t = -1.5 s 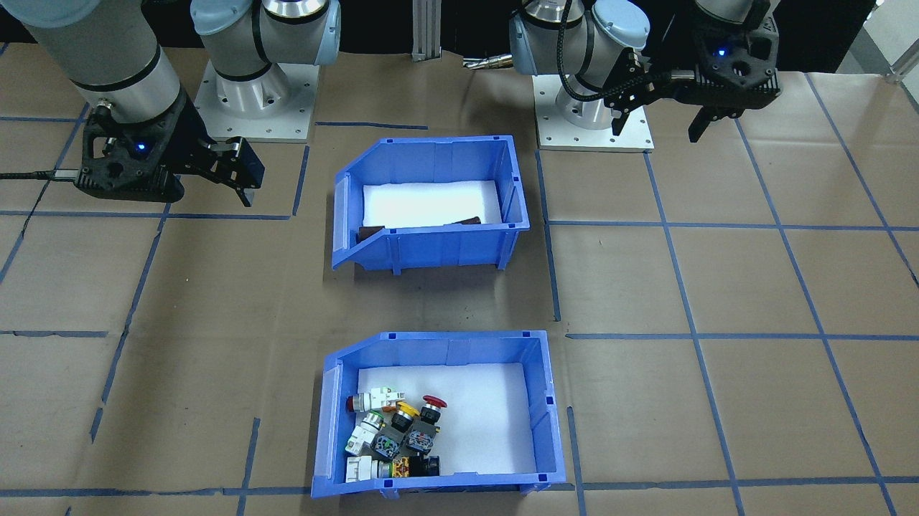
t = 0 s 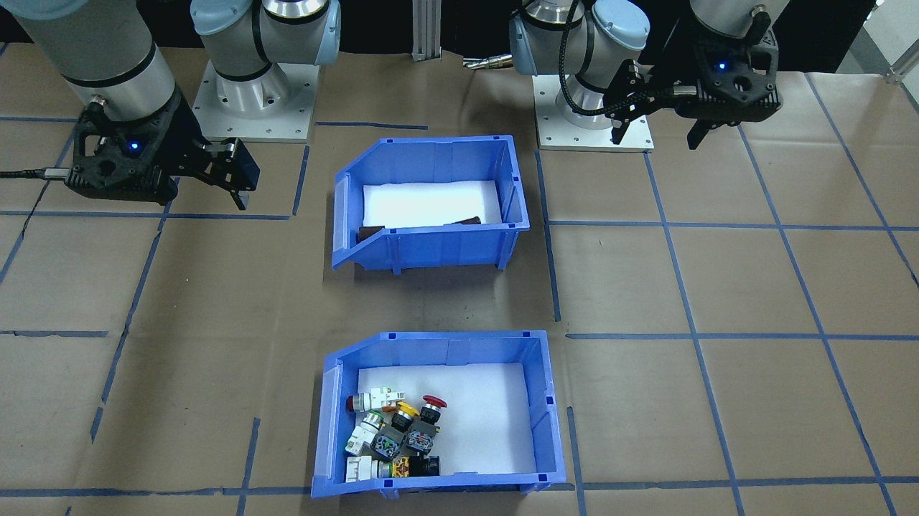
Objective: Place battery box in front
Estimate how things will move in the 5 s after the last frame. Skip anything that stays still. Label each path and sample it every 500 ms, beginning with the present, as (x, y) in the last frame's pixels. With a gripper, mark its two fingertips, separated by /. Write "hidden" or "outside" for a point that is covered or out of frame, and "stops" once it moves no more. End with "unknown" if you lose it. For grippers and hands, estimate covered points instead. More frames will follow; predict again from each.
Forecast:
blue bin with push buttons: (438, 413) (438, 413) (438, 413) (438, 413) (438, 413) (438, 413) (438, 413) (438, 413) (438, 413) (396, 421) (348, 431)
left gripper: (241, 209)/(159, 206) (267, 234)/(186, 247) (293, 260)/(212, 287) (372, 310)/(305, 344) (433, 320)/(404, 358) (459, 322)/(450, 361) (471, 327)/(470, 368) (473, 339)/(474, 368) (471, 354)/(471, 366) (433, 359)/(432, 370) (389, 364)/(386, 375)
right gripper: (616, 142)/(692, 148) (588, 139)/(656, 132) (559, 135)/(621, 117) (517, 137)/(562, 106) (482, 134)/(506, 99) (464, 135)/(477, 100) (453, 139)/(459, 105) (449, 143)/(452, 118) (447, 147)/(449, 133) (445, 143)/(446, 131) (442, 138)/(444, 128)

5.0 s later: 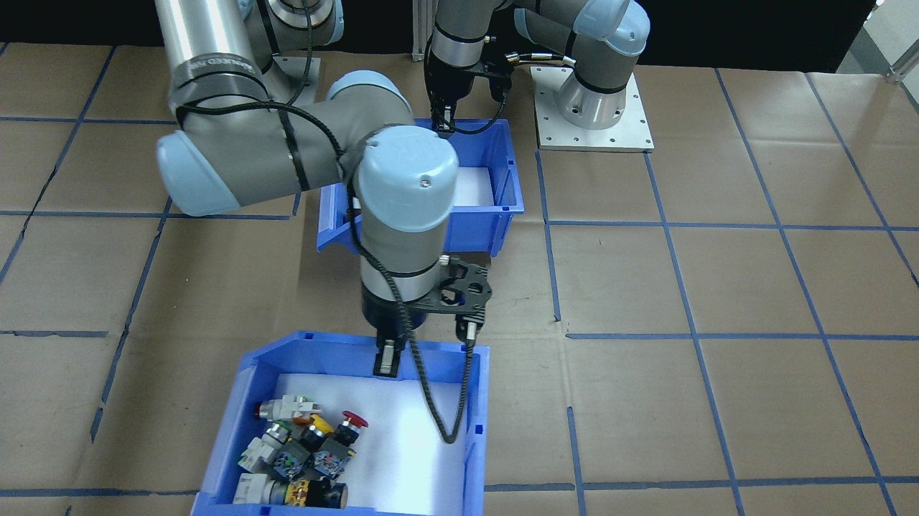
blue bin with dark batteries: (422, 188) (483, 224) (544, 261) (579, 305) (550, 368) (482, 392) (413, 411) (407, 407) (406, 404) stops
blue bin with push buttons: (346, 431) (244, 405) (142, 379) (73, 345) (88, 293) (100, 285) (113, 279) (130, 260) (155, 247) (181, 233) (207, 220)
left gripper: (388, 364)/(385, 376) (255, 336)/(251, 347) (123, 308)/(118, 318) (38, 273)/(32, 283) (70, 221)/(64, 231) (82, 213)/(77, 223) (94, 207)/(88, 217) (117, 193)/(112, 203) (148, 181)/(144, 191) (180, 169)/(176, 179) (211, 157)/(209, 167)
right gripper: (442, 138)/(444, 128) (504, 174)/(506, 163) (565, 210)/(569, 199) (608, 254)/(612, 244) (603, 319)/(608, 308) (529, 348)/(533, 336) (452, 373)/(455, 361) (441, 369)/(444, 357) (464, 359)/(473, 339) (488, 350)/(505, 320) (512, 340)/(536, 302)

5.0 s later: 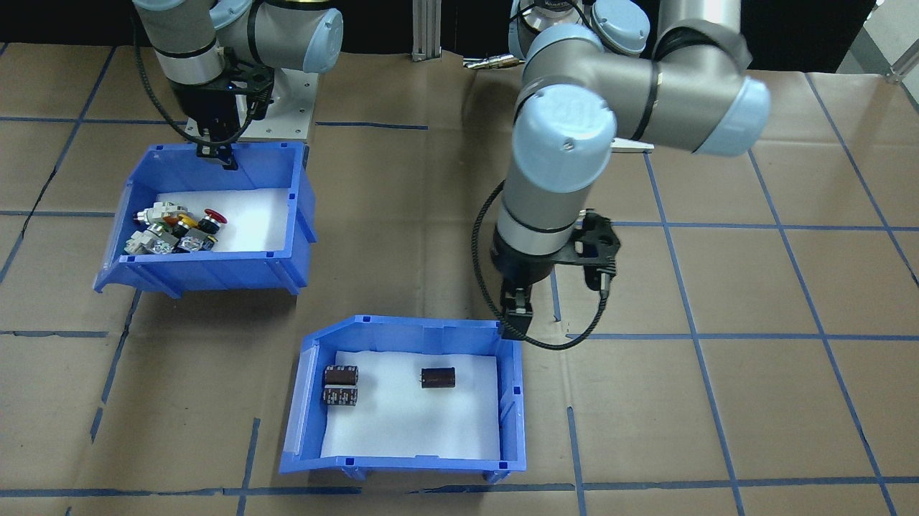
blue bin with push buttons: (208, 219) (257, 222) (305, 225) (353, 228) (358, 229) (362, 230) stops
left gripper: (213, 156)/(210, 166) (267, 162)/(265, 172) (322, 167)/(320, 177) (376, 172)/(375, 182) (382, 172)/(380, 183) (387, 172)/(385, 183) (376, 172)/(368, 186) (328, 171)/(298, 196) (281, 171)/(228, 205) (249, 183)/(184, 211) (229, 205)/(158, 213)
right gripper: (513, 340)/(537, 301) (540, 289)/(584, 261) (567, 238)/(631, 221) (593, 188)/(678, 182) (591, 200)/(677, 198) (590, 211)/(677, 213) (589, 219)/(676, 224) stops

